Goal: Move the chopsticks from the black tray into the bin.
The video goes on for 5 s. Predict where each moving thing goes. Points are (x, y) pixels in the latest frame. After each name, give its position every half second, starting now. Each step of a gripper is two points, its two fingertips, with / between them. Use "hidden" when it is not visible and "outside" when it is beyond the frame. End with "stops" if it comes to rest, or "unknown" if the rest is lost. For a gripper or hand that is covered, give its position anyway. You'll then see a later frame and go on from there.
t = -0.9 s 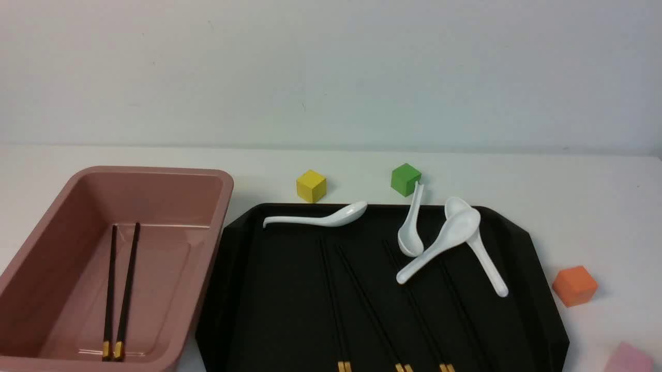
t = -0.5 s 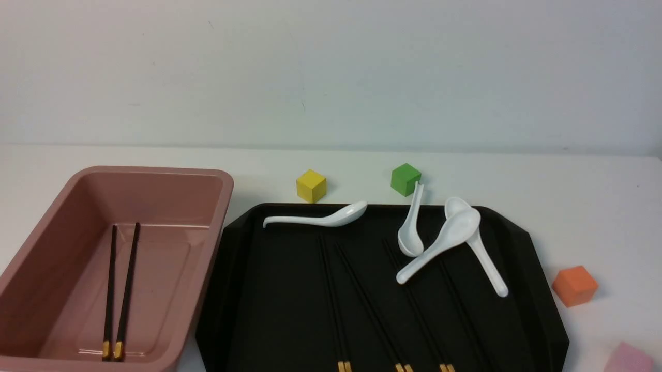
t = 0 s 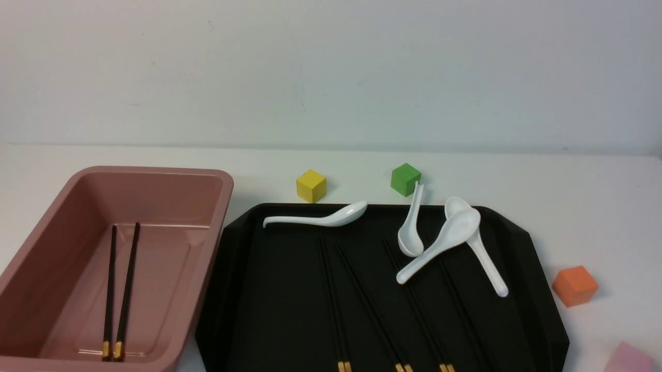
black chopstick with gold band: (331, 306) (331, 306) (331, 306) (331, 306) (331, 306) (331, 306) (325, 293) (294, 231) (103, 233) (132, 295) (131, 294)
black chopstick with gold band: (336, 306) (336, 306) (336, 306) (336, 306) (336, 306) (336, 306) (330, 293) (300, 231) (110, 233) (138, 295) (144, 289)
robot's left gripper: outside outside (98, 352)/(98, 352) outside (325, 357)/(354, 350) (338, 363)/(366, 355) (337, 365)/(349, 362) (290, 271)/(303, 268) (92, 281)/(106, 279) (104, 309)/(125, 306) (72, 270)/(72, 270)

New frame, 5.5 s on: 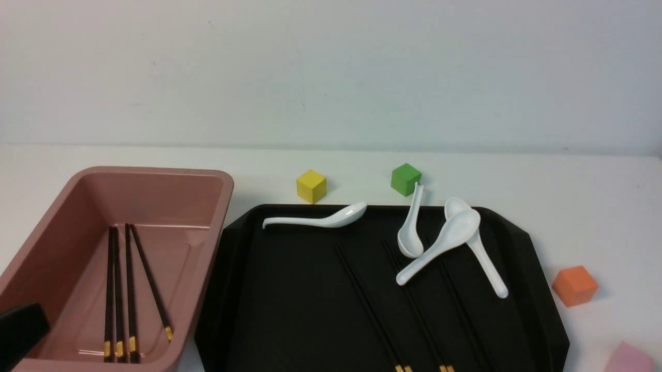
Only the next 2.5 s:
robot's left gripper: (36, 315)/(36, 315) outside outside outside stops

